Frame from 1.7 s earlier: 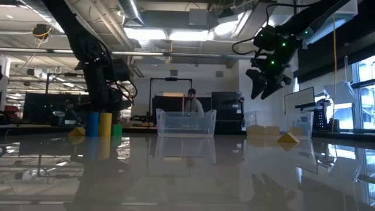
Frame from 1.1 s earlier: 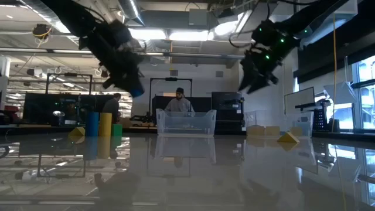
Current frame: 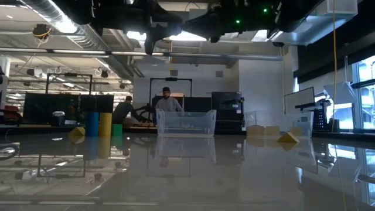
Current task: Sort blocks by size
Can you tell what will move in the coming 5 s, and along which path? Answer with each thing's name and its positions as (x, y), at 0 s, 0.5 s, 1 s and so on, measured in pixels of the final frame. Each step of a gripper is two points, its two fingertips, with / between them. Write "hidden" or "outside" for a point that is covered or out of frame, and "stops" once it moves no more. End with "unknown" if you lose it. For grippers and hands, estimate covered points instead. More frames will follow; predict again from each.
blue cube: (175, 29) (174, 27) (173, 26) (172, 26) (183, 29) (214, 56) (245, 87) (264, 101) (269, 108) hidden hidden
robot's left gripper: (181, 30)/(182, 21) (182, 25)/(182, 16) (182, 24)/(183, 15) (182, 28)/(182, 13) (157, 48)/(161, 37) (130, 74)/(137, 71) (129, 75)/(137, 71) (129, 75)/(136, 71) (131, 74)/(137, 70) (137, 68)/(140, 65) (130, 68)/(128, 61)
robot's right gripper: (181, 28)/(186, 24) (171, 23)/(176, 18) (163, 24)/(167, 20) (162, 22)/(165, 19) (172, 27)/(175, 24) (210, 64)/(212, 62) (250, 94)/(253, 92) (261, 105)/(266, 104) (262, 106)/(270, 105) (244, 94)/(253, 94) (222, 76)/(227, 79)

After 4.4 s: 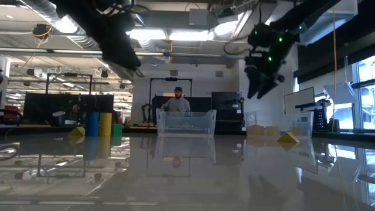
green cube: hidden hidden hidden hidden hidden (5, 135) (36, 134) (57, 134) (57, 134) (57, 134) (87, 110)
robot's left gripper: (136, 69)/(140, 66) (136, 66)/(134, 59) (70, 79)/(56, 66) outside outside outside (74, 112)/(74, 112) (78, 104)/(65, 101) (76, 121)/(47, 126) (76, 129)/(53, 134) (84, 119)/(70, 121)
robot's right gripper: (248, 97)/(257, 97) (224, 78)/(229, 81) (214, 68)/(220, 71) (221, 85)/(227, 87) (218, 81)/(224, 84) stops

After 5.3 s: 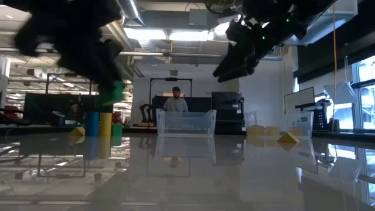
green cube: (110, 93) (168, 44) (174, 33) (172, 27) (175, 23) (177, 18) (179, 12) (182, 16) (198, 37) (234, 81) (261, 98)
robot's left gripper: (124, 87)/(116, 88) (175, 34)/(172, 35) (179, 22)/(177, 26) (180, 18)/(178, 22) (180, 16)/(178, 20) (184, 3)/(183, 5) (184, 0)/(183, 2) outside/(182, 2) outside (133, 51)/(132, 50) (134, 55)/(133, 53)
robot's right gripper: (214, 75)/(218, 81) (202, 53)/(204, 69) (189, 45)/(186, 67) (180, 33)/(176, 57) (187, 24)/(179, 50) outside/(172, 25) outside/(172, 12) outside/(172, 10) (190, 26)/(189, 35) (229, 81)/(232, 83) (260, 100)/(265, 100)

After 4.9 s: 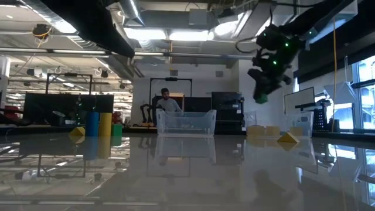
blue cube: hidden hidden hidden hidden hidden hidden hidden (13, 134) (13, 134) (57, 112) (100, 90)
robot's left gripper: (134, 55)/(133, 53) (133, 55)/(133, 53) (133, 55)/(133, 54) (100, 78)/(92, 69) outside outside outside (65, 107)/(59, 109) (21, 120)/outside (20, 137)/outside (106, 91)/(102, 86)
robot's right gripper: (255, 97)/(260, 98) (262, 103)/(270, 103) (242, 96)/(249, 99) (223, 81)/(225, 86) (224, 85)/(227, 90) (225, 89)/(227, 93) (225, 90)/(228, 94) (226, 90)/(228, 95) (225, 90)/(228, 94) (225, 89)/(228, 94) (210, 60)/(210, 69)

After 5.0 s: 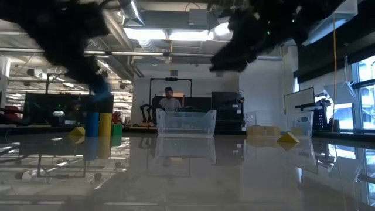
blue cube: (100, 90) (127, 58) (153, 26) (164, 14) (164, 15) (183, 30) (221, 61) (253, 83) (267, 96) (284, 120) (291, 131)
robot's left gripper: (106, 91)/(102, 86) (162, 36)/(163, 27) (167, 19)/(168, 8) (167, 18)/(168, 7) (167, 24)/(169, 9) (149, 39)/(150, 26) (133, 77)/(134, 69) (133, 89)/(134, 82) stops
robot's right gripper: (210, 60)/(210, 69) (196, 22)/(195, 29) (168, 24)/(173, 20) (155, 19)/(160, 15) (156, 20)/(159, 18) (173, 25)/(176, 25) (220, 65)/(223, 63) (255, 89)/(258, 87) (267, 99)/(271, 97) (269, 95)/(276, 93) (321, 76)/(329, 80)

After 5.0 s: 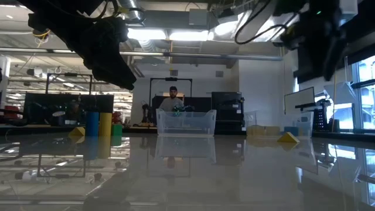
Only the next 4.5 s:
robot's left gripper: (133, 88)/(135, 82) (133, 88)/(135, 82) (133, 88)/(135, 82) (133, 88)/(135, 82) (133, 88)/(135, 82) (133, 88)/(135, 82) (133, 88)/(135, 82) (134, 87)/(136, 80) (139, 80)/(140, 73) (136, 82)/(138, 75)
robot's right gripper: (321, 76)/(329, 80) outside outside outside outside outside outside outside (366, 105)/(369, 107) (270, 104)/(274, 104)

